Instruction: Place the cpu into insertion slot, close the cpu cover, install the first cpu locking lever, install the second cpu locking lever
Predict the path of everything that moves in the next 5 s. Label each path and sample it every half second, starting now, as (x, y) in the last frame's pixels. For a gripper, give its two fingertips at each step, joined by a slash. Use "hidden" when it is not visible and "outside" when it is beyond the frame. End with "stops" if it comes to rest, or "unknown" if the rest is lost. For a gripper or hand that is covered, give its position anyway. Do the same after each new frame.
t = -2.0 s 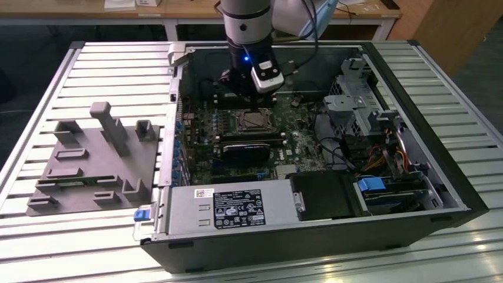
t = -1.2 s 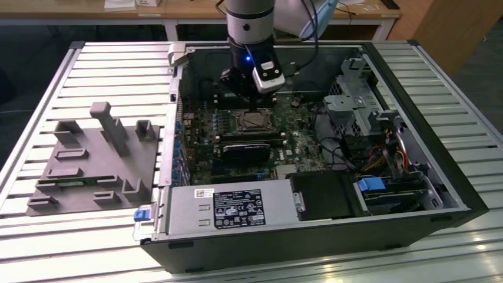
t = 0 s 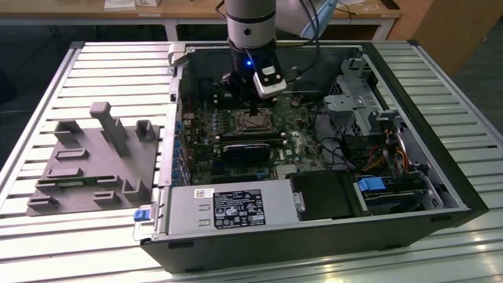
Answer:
square CPU chip: (252, 112) (253, 114) (254, 117) (253, 118) (253, 119) (252, 120) (252, 121) (251, 122) (250, 122) hidden hidden
gripper: (255, 113)/(255, 113) (256, 115)/(256, 115) (256, 118)/(256, 118) (256, 120)/(256, 120) (256, 119)/(256, 119) (255, 121)/(255, 121) (254, 121)/(254, 121) (253, 122)/(253, 122) (252, 123)/(251, 123) stops

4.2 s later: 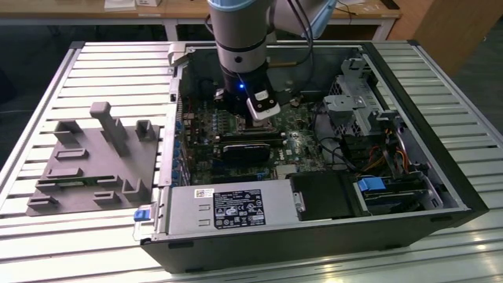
gripper: (251, 124)/(251, 124) (250, 125)/(250, 125) (249, 126)/(248, 126) (248, 127)/(248, 127) (246, 128)/(246, 128) (246, 129)/(246, 129) (245, 129)/(245, 129) (244, 130)/(244, 130) (244, 130)/(243, 130) stops

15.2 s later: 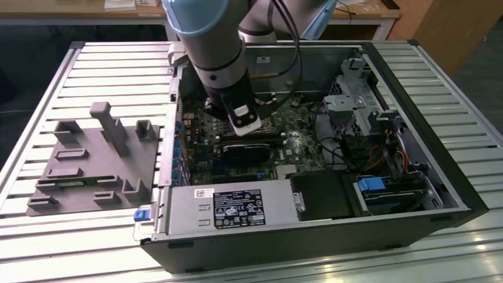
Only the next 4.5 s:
gripper: (245, 128)/(245, 128) (247, 128)/(247, 128) (249, 126)/(249, 126) (251, 124)/(251, 124) (253, 122)/(253, 122) (253, 120)/(253, 120) (253, 118)/(253, 118) (253, 117)/(253, 117) (248, 118)/(248, 118) (243, 119)/(243, 119)

